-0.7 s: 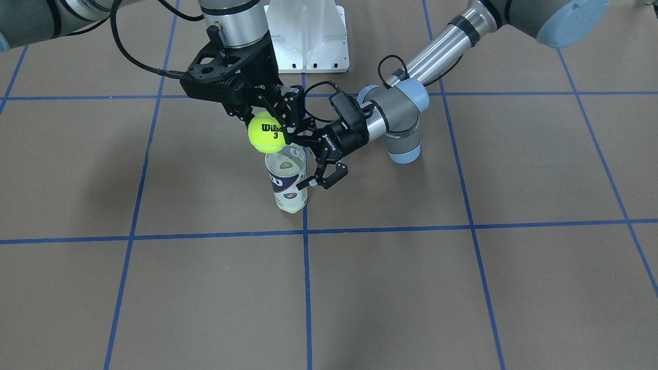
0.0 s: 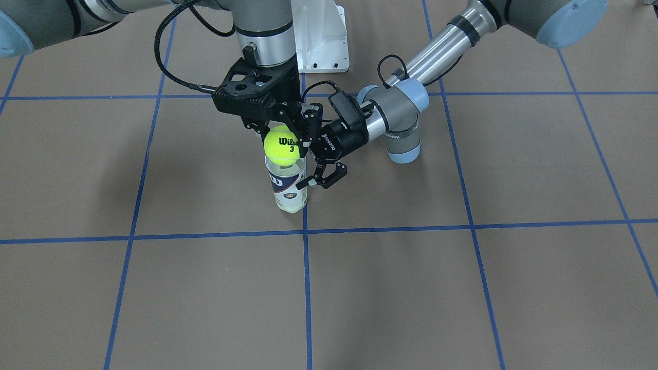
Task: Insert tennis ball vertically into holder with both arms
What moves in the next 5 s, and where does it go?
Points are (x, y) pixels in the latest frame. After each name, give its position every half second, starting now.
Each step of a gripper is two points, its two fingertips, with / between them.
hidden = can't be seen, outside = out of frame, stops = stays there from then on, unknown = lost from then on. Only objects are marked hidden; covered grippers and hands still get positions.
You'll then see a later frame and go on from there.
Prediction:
yellow tennis ball: (283, 146) (286, 165) (289, 179) stops
robot's left gripper: (296, 186)/(276, 154) (295, 186)/(276, 154) (295, 186)/(276, 153) (295, 185)/(275, 152) (293, 182)/(273, 149) (286, 171)/(266, 136) (295, 176)/(272, 138) (350, 213)/(322, 175) (450, 254)/(413, 210) (619, 282)/(564, 235) outside
robot's right gripper: (302, 157)/(270, 150) (308, 154)/(265, 146) (310, 151)/(265, 143) (297, 156)/(250, 148) (223, 185)/(173, 178) (136, 209)/(80, 205) (30, 236)/outside outside outside outside outside

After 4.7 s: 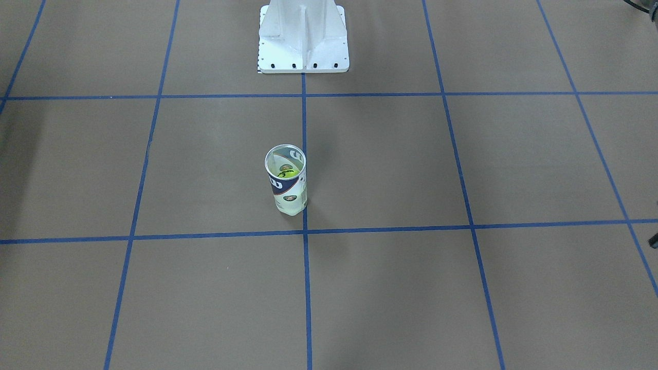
robot's left gripper: outside/(643, 245) outside outside outside outside outside outside outside stops

